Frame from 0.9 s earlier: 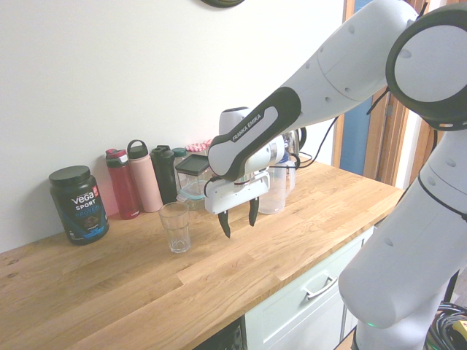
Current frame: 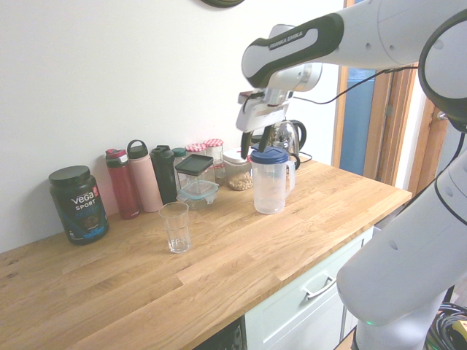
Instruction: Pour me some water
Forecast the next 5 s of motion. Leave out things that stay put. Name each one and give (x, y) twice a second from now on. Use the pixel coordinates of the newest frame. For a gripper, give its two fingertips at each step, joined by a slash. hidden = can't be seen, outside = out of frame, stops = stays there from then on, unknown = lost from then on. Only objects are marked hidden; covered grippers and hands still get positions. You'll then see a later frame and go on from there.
clear pitcher with blue lid: (271, 180) (271, 180) (271, 180) (271, 180) (270, 179) (269, 179) (270, 164) (260, 152) (238, 167) (222, 177) (217, 182)
robot gripper: (244, 159)/(261, 152) (254, 167)/(273, 158) (265, 174)/(285, 164) (274, 182)/(296, 169) (280, 181)/(294, 171) (282, 179)/(293, 171) (281, 162)/(292, 156) (274, 146)/(284, 141) (254, 156)/(260, 149) (239, 162)/(242, 154) (229, 167)/(232, 158)

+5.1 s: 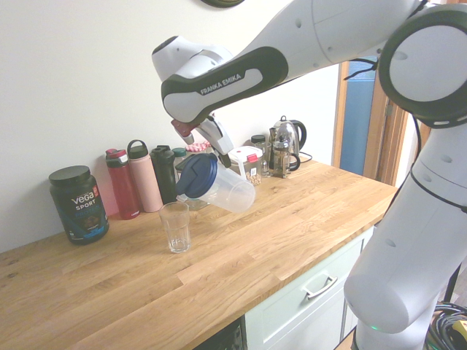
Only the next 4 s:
clear pitcher with blue lid: (217, 183) (210, 184) (210, 182) (223, 151) (235, 151) (268, 157) (267, 165) (267, 172) (266, 179)
robot gripper: (228, 168)/(231, 159) (219, 170)/(222, 161) (219, 168)/(222, 160) (237, 134)/(239, 128) (249, 136)/(252, 130) (281, 148)/(289, 143) (277, 162)/(288, 157) (275, 172)/(287, 166) (274, 181)/(286, 175)

